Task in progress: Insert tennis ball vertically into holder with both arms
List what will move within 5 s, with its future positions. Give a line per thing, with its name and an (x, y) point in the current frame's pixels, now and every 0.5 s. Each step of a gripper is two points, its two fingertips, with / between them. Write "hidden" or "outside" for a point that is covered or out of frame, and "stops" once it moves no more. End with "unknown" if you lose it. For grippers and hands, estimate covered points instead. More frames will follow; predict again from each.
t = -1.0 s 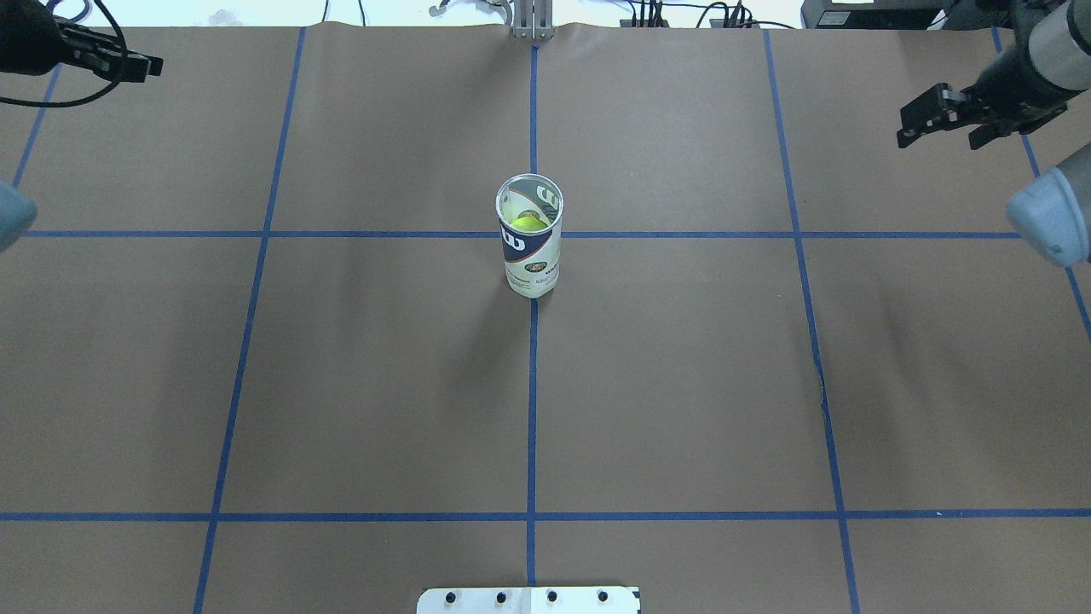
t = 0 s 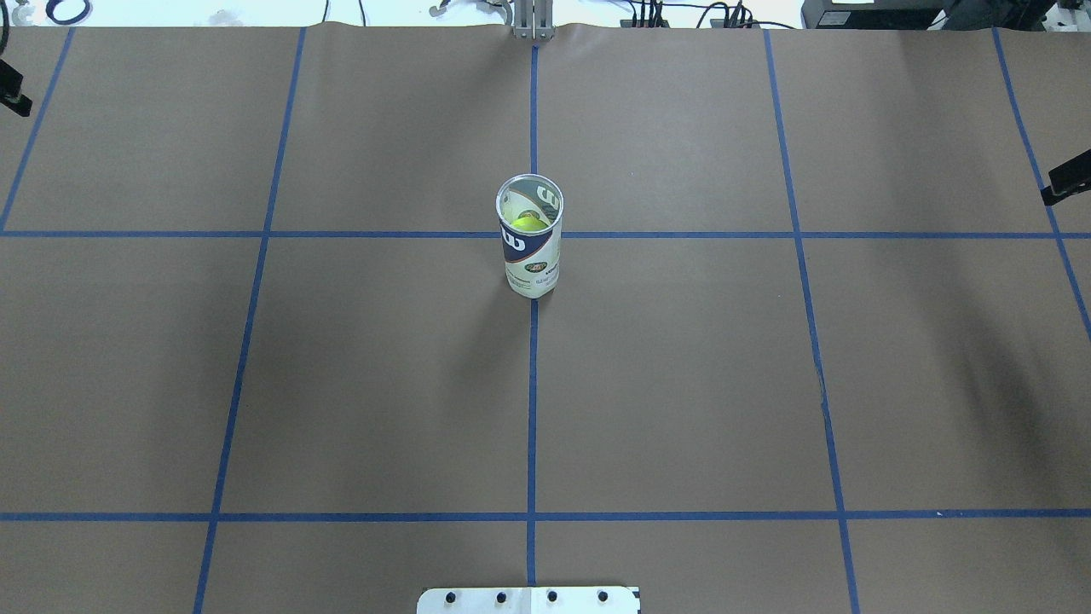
robot's left gripper: outside/(19, 118) outside outside outside outside outside outside outside stops
robot's right gripper: (1046, 201)/outside outside outside outside outside outside outside outside outside outside outside

